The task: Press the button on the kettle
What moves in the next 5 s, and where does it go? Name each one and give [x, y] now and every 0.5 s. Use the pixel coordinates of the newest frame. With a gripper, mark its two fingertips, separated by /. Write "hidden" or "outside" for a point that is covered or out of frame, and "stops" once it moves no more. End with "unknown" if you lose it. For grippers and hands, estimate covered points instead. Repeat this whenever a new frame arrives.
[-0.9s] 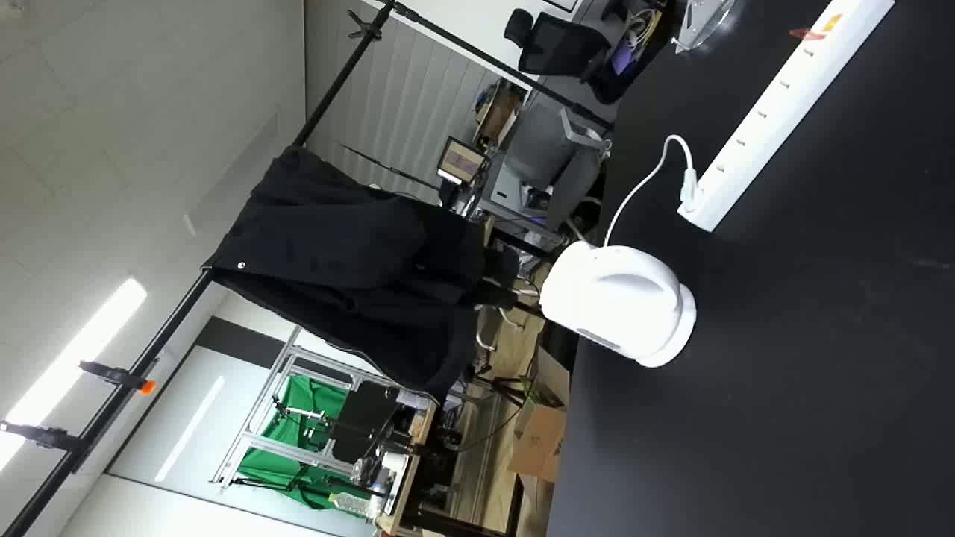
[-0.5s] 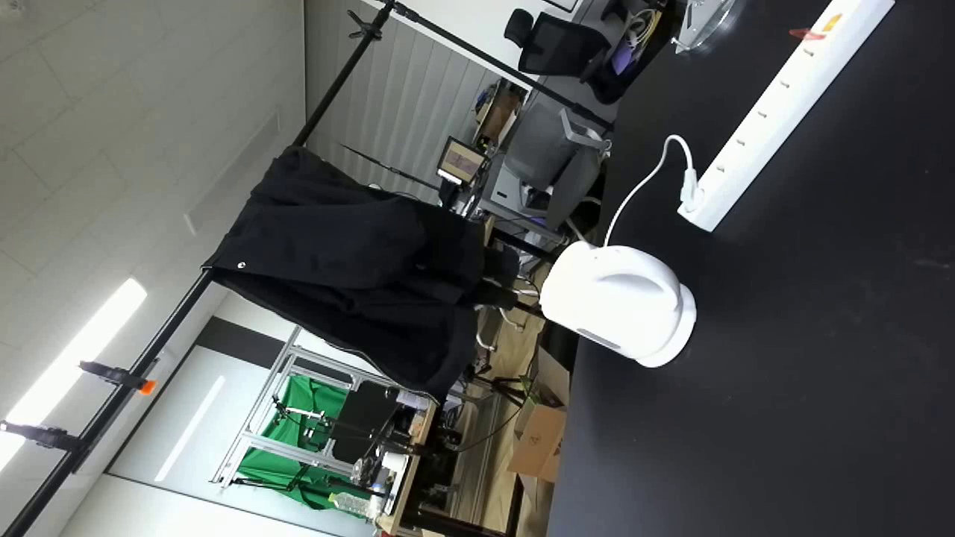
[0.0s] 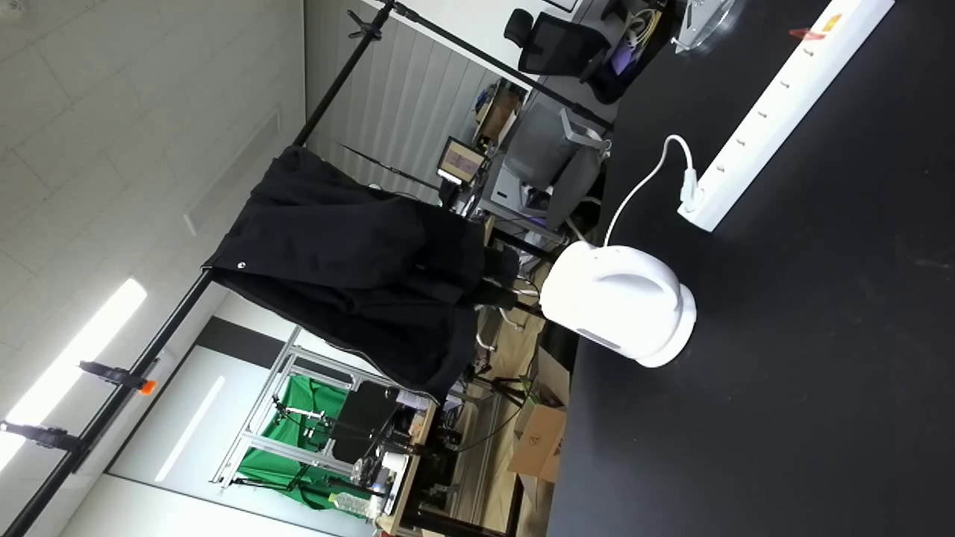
black robot gripper: outside [385, 27]/[397, 3] [422, 60]/[427, 43] [461, 95]/[459, 87] [490, 118]/[490, 110] [519, 141]/[521, 133] [545, 163]/[549, 154] [557, 176]/[563, 168] [570, 189]/[576, 182] [587, 209]/[594, 201] [602, 227]/[609, 220]

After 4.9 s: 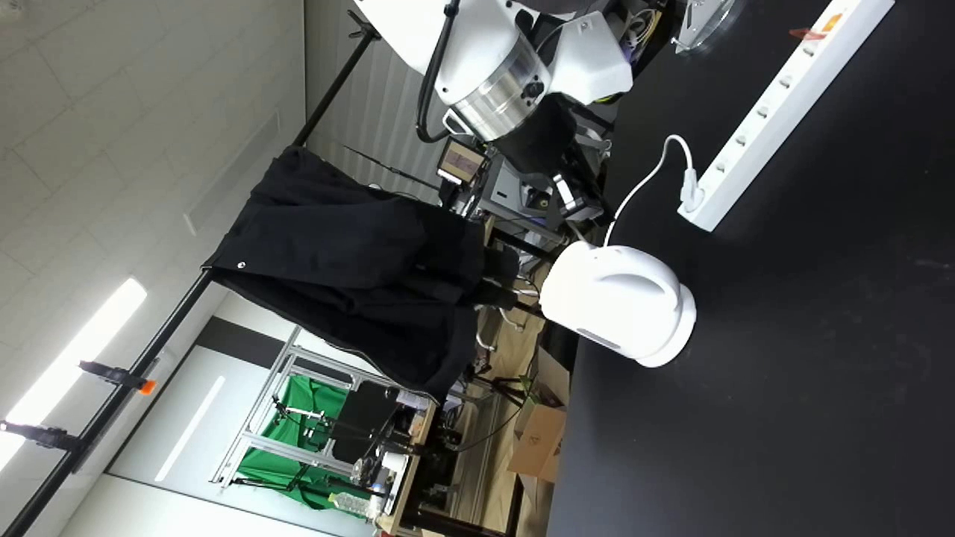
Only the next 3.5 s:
black robot gripper: [601, 225]/[609, 218] [604, 241]/[612, 233] [605, 253]/[615, 245] [606, 257]/[616, 250] [600, 256]/[611, 251] [547, 225]/[558, 216] [526, 182]/[533, 155] [523, 171]/[528, 121]

